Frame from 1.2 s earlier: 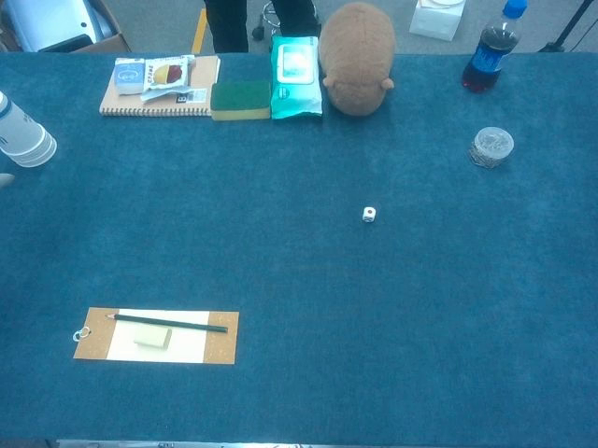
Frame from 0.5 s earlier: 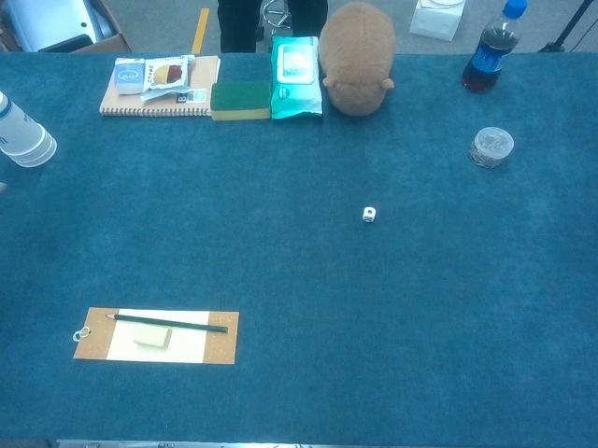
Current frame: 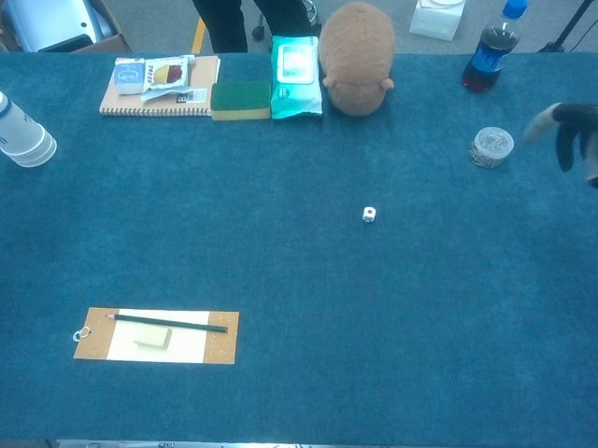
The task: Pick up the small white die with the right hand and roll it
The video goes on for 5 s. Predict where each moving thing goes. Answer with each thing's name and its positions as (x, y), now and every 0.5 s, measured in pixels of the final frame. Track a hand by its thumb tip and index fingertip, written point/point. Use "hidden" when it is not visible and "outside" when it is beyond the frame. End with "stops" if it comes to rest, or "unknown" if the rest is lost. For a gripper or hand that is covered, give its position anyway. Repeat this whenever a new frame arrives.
small white die: (369, 215) (369, 215) (369, 215) (369, 215) (369, 215) (369, 215) (369, 215) (369, 215) (370, 210) (371, 201) (373, 198)
right robot hand: (591, 142)/(527, 139) (509, 148)/(452, 148) (457, 176)/(415, 180) (430, 200)/(396, 207) (413, 210)/(384, 219) (404, 213)/(376, 223) (392, 212)/(365, 221) (394, 210)/(368, 217) (395, 206)/(369, 212) (395, 194)/(369, 200) (401, 187)/(375, 193)
left robot hand: outside outside outside outside (6, 185)/(0, 92) (4, 188)/(0, 94) (3, 190)/(0, 97) (3, 191)/(0, 98) (4, 194)/(0, 101) (6, 195)/(0, 102) (9, 197)/(0, 103)

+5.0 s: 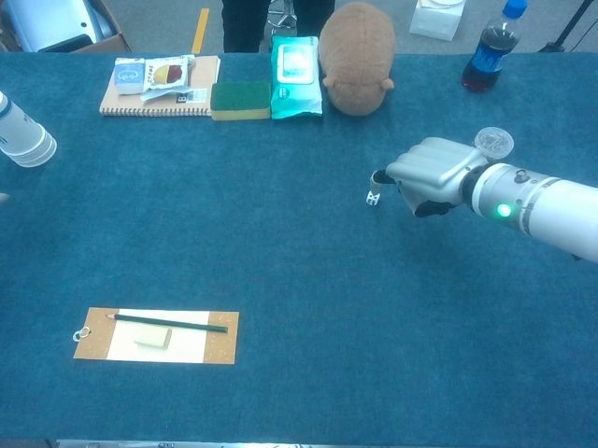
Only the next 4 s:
small white die: (373, 198) (373, 198) (373, 198) (373, 198) (364, 195) (353, 191) stops
right robot hand: (401, 187)/(375, 193) (416, 195)/(390, 202) (416, 194)/(391, 200) (411, 193)/(385, 200) (399, 189)/(373, 196) (389, 176)/(360, 184) (446, 140)/(401, 138) (528, 98)/(464, 80) outside
left robot hand: (9, 197)/(0, 103) (11, 196)/(0, 103) (10, 196)/(0, 103) (11, 198)/(0, 105) (9, 200)/(0, 107) (10, 200)/(0, 105) (13, 191)/(2, 84) (14, 167)/(3, 52) (7, 147)/(0, 47)

